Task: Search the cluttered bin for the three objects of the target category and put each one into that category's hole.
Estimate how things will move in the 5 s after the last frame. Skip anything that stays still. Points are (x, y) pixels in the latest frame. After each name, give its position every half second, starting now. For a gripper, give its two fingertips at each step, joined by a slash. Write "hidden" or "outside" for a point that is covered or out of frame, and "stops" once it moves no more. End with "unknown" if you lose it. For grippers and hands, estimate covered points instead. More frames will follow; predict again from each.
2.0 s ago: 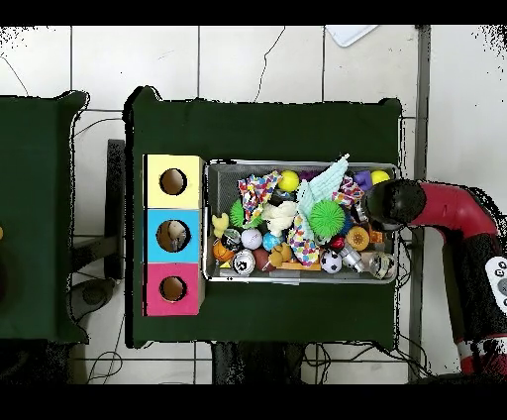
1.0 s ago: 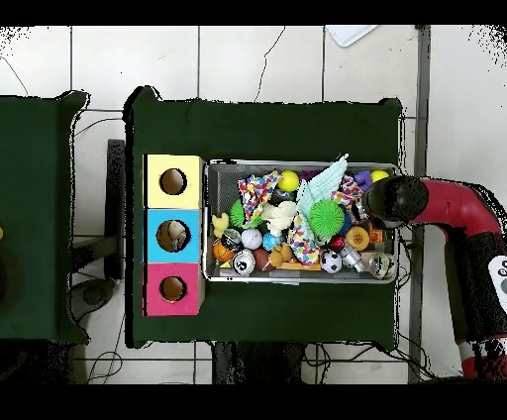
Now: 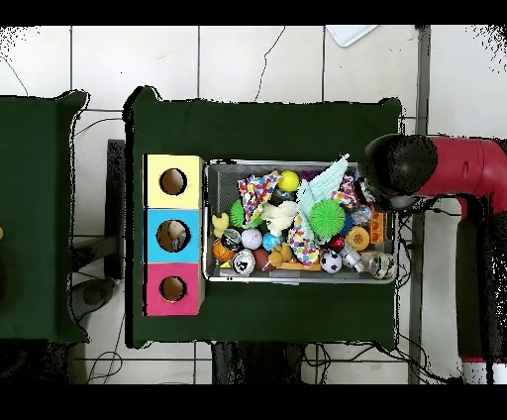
gripper: (377, 190)/(377, 190) (358, 181)/(359, 180) (351, 188)/(366, 181) (360, 191)/(375, 185) (357, 192)/(372, 187) (345, 191)/(359, 186) (345, 190)/(359, 185) (346, 190)/(360, 184) (366, 183)/(380, 176) (380, 175)/(396, 168) (383, 186)/(399, 179)

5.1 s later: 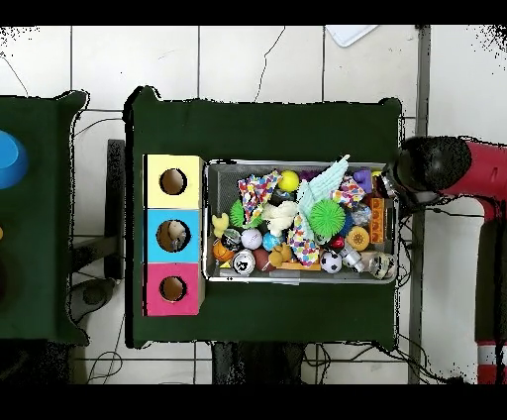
gripper: (384, 188)/(399, 181) (379, 201)/(393, 194) (347, 196)/(360, 190) (335, 195)/(347, 189) (337, 195)/(350, 189) (347, 188)/(360, 181) (367, 178)/(381, 170) (374, 184)/(388, 177) (376, 212)/(390, 205) (363, 221)/(376, 214) (335, 213)/(347, 205)

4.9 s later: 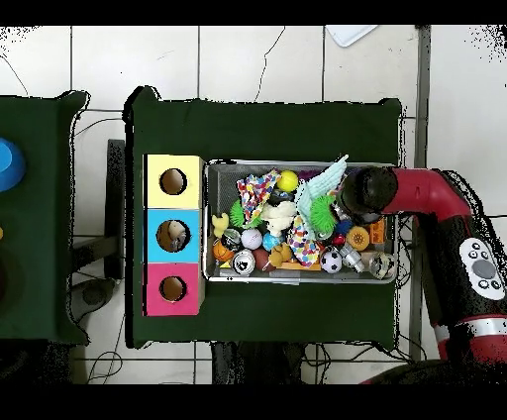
gripper: (338, 214)/(350, 207) (340, 210)/(352, 202) (352, 202)/(365, 194) (372, 196)/(385, 188) (382, 202)/(396, 195) (377, 209)/(390, 202) (366, 214)/(378, 207) (359, 212)/(371, 205) (358, 211)/(370, 203) (363, 208)/(368, 205) (363, 207)/(368, 204)

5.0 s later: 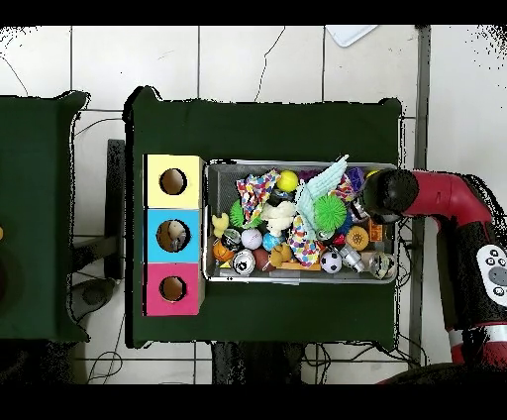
clear plastic bottle with blue label: (360, 213) (361, 210) (375, 207) (392, 206) (381, 201) hidden hidden hidden hidden hidden hidden
gripper: (363, 207)/(368, 204) (365, 203)/(371, 200) (381, 197)/(385, 194) (417, 194)/(421, 193) (397, 188)/(401, 186) (352, 183)/(356, 181) (323, 189)/(326, 186) (308, 196)/(311, 193) (275, 216)/(278, 213) (235, 241)/(238, 239) (209, 260)/(211, 258)

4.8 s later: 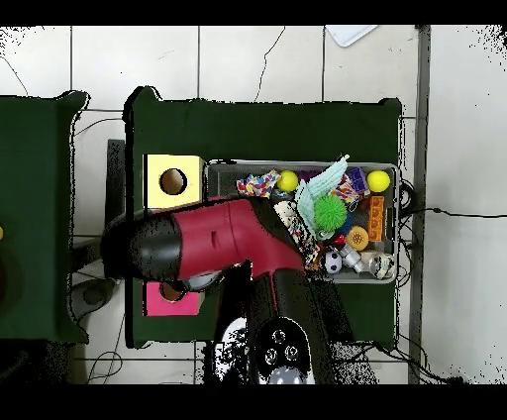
gripper: (219, 255)/(221, 253) (195, 260)/(197, 259) (180, 261)/(182, 260) (175, 258)/(175, 258) (177, 255)/(177, 255) (176, 245)/(176, 245) (167, 232)/(167, 232) (162, 229)/(162, 229) (172, 241)/(172, 241) (198, 268)/(198, 268) (204, 286)/(204, 286)

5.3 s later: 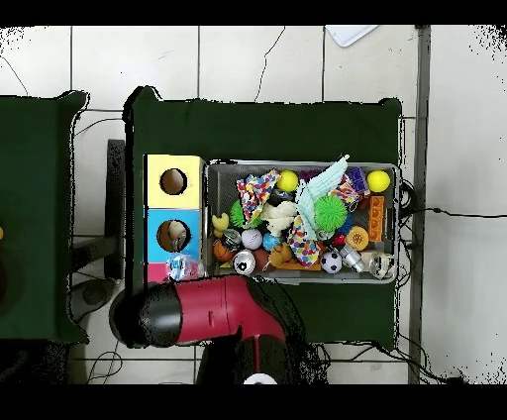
gripper: (204, 294)/(204, 294) (204, 312)/(204, 312) (206, 320)/(206, 320) (196, 322)/(196, 322) (184, 315)/(184, 315) (187, 315)/(187, 315) (194, 308)/(194, 308) (192, 291)/(192, 291) (194, 277)/(194, 277) (195, 273)/(195, 273) (195, 273)/(195, 273)

